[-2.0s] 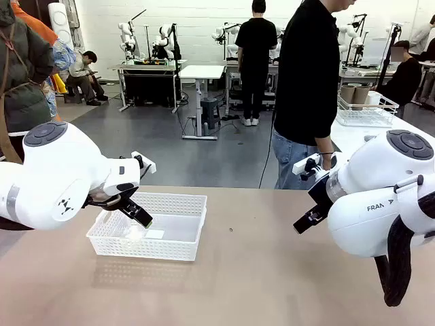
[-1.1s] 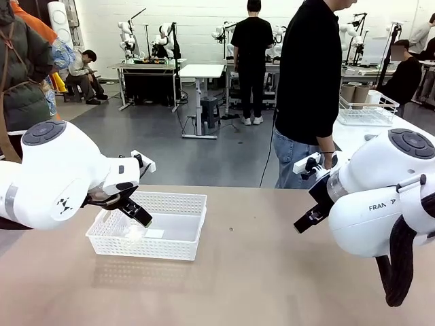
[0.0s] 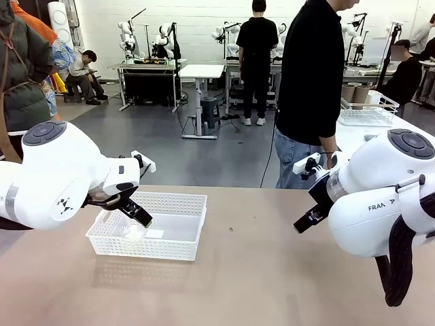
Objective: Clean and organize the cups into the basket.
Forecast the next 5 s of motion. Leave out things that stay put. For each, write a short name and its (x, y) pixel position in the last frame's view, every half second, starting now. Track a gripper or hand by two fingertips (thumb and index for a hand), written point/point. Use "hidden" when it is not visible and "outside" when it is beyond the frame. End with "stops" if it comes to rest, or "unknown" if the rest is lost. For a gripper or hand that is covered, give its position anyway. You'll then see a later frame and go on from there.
brown cup: (347, 96) (347, 96) hidden hidden hidden (356, 77) (366, 72) (364, 75) (366, 76) (359, 80) (354, 75)
blue cloth: (389, 141) hidden hidden hidden (393, 133) (387, 115) (367, 104) (364, 100) (367, 104) (372, 106) (371, 96)
hand (person's right) on the left: (336, 177)/(331, 187) outside (342, 170)/(337, 179) (365, 147)/(365, 153) (387, 121)/(390, 126) (393, 90)/(398, 96) (382, 69)/(391, 74) (376, 67)/(385, 67) (381, 75)/(390, 80) (374, 73)/(382, 78) (374, 67)/(380, 72)
hand (person's left) on the right: outside outside outside outside outside (356, 68)/(361, 71) (363, 65)/(370, 65) (358, 71)/(366, 72) (366, 69)/(376, 68) (355, 74)/(362, 75) (349, 68)/(354, 73)
robot's left gripper: (147, 225)/(126, 209) (145, 202)/(124, 184) (117, 158)/(90, 133) (127, 167)/(102, 145) (96, 157)/(91, 160) (39, 147)/(43, 174) outside outside outside stops
robot's right gripper: (321, 213)/(298, 229) (316, 191)/(291, 209) (355, 138)/(320, 165) (343, 150)/(311, 174) (374, 152)/(362, 146) (412, 179)/(419, 145) outside outside outside outside outside

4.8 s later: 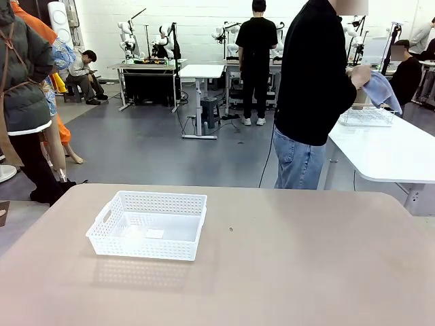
brown cup: (353, 77) (355, 72) (363, 92) (392, 117) (343, 215) (333, 225) stops
blue cloth: (379, 91) (360, 104) (367, 119) (367, 117) (370, 119) (368, 118) (358, 115) (346, 112) (344, 112) (350, 109) (354, 106)
hand (person's right) on the left: (366, 67)/(371, 72) (386, 68)/(394, 73) (373, 68)/(391, 77) (394, 100)/(411, 118) (360, 186)/(337, 202) (354, 201)/(321, 208) (383, 134)/(376, 146) (362, 92)/(365, 99) (357, 85)/(360, 90) (364, 82)/(369, 88) (369, 81)/(375, 85)
hand (person's left) on the right: (350, 69)/(355, 72) (347, 67)/(352, 73) outside (380, 88)/(374, 94) (382, 94)/(376, 98) (379, 93)/(374, 97) (368, 85)/(363, 91) (355, 81)/(356, 86) (354, 81)/(356, 84) (361, 78)/(365, 79) outside
robot's left gripper: outside outside outside outside outside outside outside outside (19, 172)/outside (35, 181)/outside (34, 180)/outside
robot's right gripper: outside outside outside outside outside outside outside outside (426, 198)/(431, 213) (412, 225)/(423, 242) (414, 218)/(423, 234)

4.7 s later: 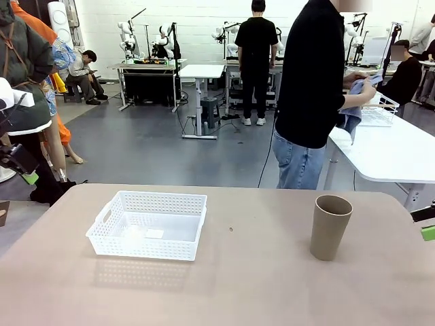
blue cloth: (354, 107) (354, 106) (353, 105) (356, 102) (362, 96) (370, 89) (378, 82) (370, 80) (372, 85) stops
hand (person's right) on the left: (368, 80)/(374, 87) (369, 81)/(375, 84) (370, 82)/(376, 81) (370, 79)/(376, 77) (367, 76)/(374, 77) (363, 74)/(371, 77) (360, 71)/(368, 78) (358, 68)/(367, 75) (360, 72)/(368, 80) stops
hand (person's left) on the right: (366, 76)/(370, 76) outside outside outside outside outside (349, 71)/(354, 73) outside outside outside (355, 69)/(365, 65)
robot's left gripper: (32, 180)/outside (52, 184)/(18, 176) (109, 191)/(78, 185) (121, 202)/(92, 197) (124, 200)/(96, 196) (125, 201)/(96, 196) (110, 215)/(82, 209) (104, 221)/(76, 214) (104, 224)/(76, 217) (104, 224)/(76, 217) (105, 229)/(78, 222)
robot's right gripper: (414, 219)/(424, 235) (408, 218)/(418, 235) (379, 235)/(390, 253) (371, 239)/(381, 258) (367, 232)/(373, 251) (365, 232)/(372, 252) (365, 226)/(370, 248) (350, 222)/(358, 244) (345, 219)/(353, 239) (345, 219)/(353, 240) (337, 215)/(343, 238)

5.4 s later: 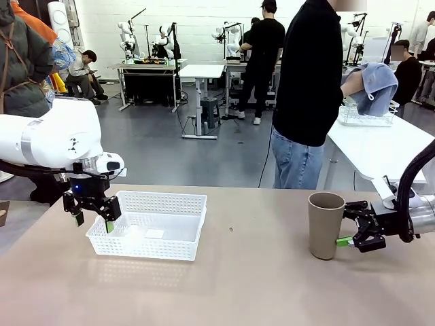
white perforated basket: (150, 226) (150, 226) (150, 226) (150, 226) (150, 226) (150, 230) (160, 228) (173, 227) (202, 229) (231, 225) (239, 230)
brown cup: (326, 225) (330, 227) (330, 228) (327, 228) (328, 229) (328, 229) (342, 217) (360, 202) (399, 172) (409, 165) (405, 166)
blue cloth: (373, 88) (371, 85) (373, 89) (368, 84) (372, 86) (372, 90) (371, 90) (370, 92) (369, 99) (367, 104) (368, 110)
hand (person's right) on the left: (362, 72)/(370, 80) (362, 71)/(370, 79) (360, 75)/(368, 83) (359, 71)/(367, 78) (361, 72)/(369, 80) (362, 73)/(370, 81) (364, 74)/(372, 82) (366, 75)/(373, 82) (368, 74)/(376, 80) (364, 78)/(370, 83) (373, 81)/(380, 87)
hand (person's left) on the right: outside outside outside outside (355, 65)/(366, 60) outside outside outside (352, 77)/(359, 78) (362, 77)/(371, 82) (365, 81)/(376, 82)
robot's left gripper: (108, 231)/(81, 225) (110, 231)/(82, 225) (112, 232)/(85, 226) (106, 234)/(94, 232) (102, 236)/(98, 235) (97, 239)/(95, 238) (98, 239)/(96, 238) (121, 238)/(119, 237) (150, 242)/(148, 242) (179, 238)/(177, 238) (184, 243)/(182, 243)
robot's right gripper: (331, 218)/(337, 242) (330, 221)/(337, 244) (322, 223)/(331, 246) (313, 228)/(321, 244) (314, 231)/(318, 240) (315, 234)/(316, 237) (316, 224)/(325, 243) (349, 198)/(355, 218) (405, 156)/(412, 177) (392, 166)/(400, 187) (393, 165)/(400, 186)

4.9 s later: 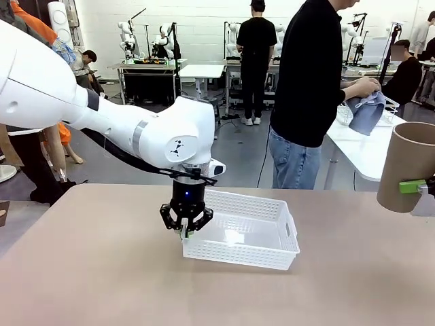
brown cup: (407, 166) (396, 164) (385, 162) (306, 159) (269, 185) (264, 192) (261, 194) (258, 202) (255, 212) (255, 218) (254, 222)
robot's right gripper: (393, 165)/(400, 187) (393, 165)/(400, 186) (367, 160)/(371, 181) (301, 151)/(301, 172) (268, 188)/(269, 207) (266, 190)/(268, 210) (265, 191)/(267, 210) (254, 204)/(256, 223) (256, 212)/(258, 230) (255, 218)/(258, 236) (256, 222)/(259, 240)

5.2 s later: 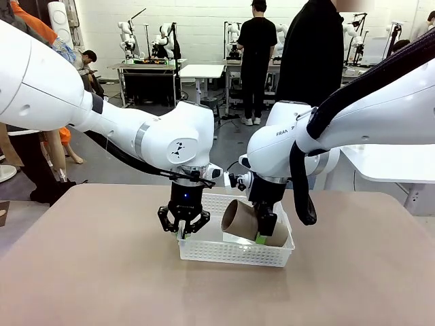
brown cup: (254, 224) (249, 227) (254, 234) stops
brown cup: hidden hidden hidden hidden hidden (358, 85) (338, 131) (318, 177) (335, 227) stops
blue cloth: hidden hidden hidden hidden hidden (367, 103) (364, 110) (362, 117) (358, 118) (356, 117) (342, 109)
hand (person's right) on the left: outside outside outside outside outside (364, 71)/(378, 75) (348, 113)/(348, 126) (332, 155)/(317, 177) (349, 196)/(327, 213) (364, 163)/(360, 174) (354, 83)/(364, 92)
hand (person's left) on the right: outside outside outside outside outside (347, 77)/(354, 81) (360, 84)/(360, 88) (372, 90)/(366, 95) (370, 92)/(364, 96) (366, 91)/(360, 96) (353, 82)/(351, 88)
robot's right gripper: (255, 224)/(259, 242) (249, 227)/(253, 246) (249, 223)/(254, 244) (256, 218)/(260, 239) (289, 195)/(293, 219) (359, 189)/(367, 213) (375, 201)/(391, 221) (376, 205)/(392, 225) stops

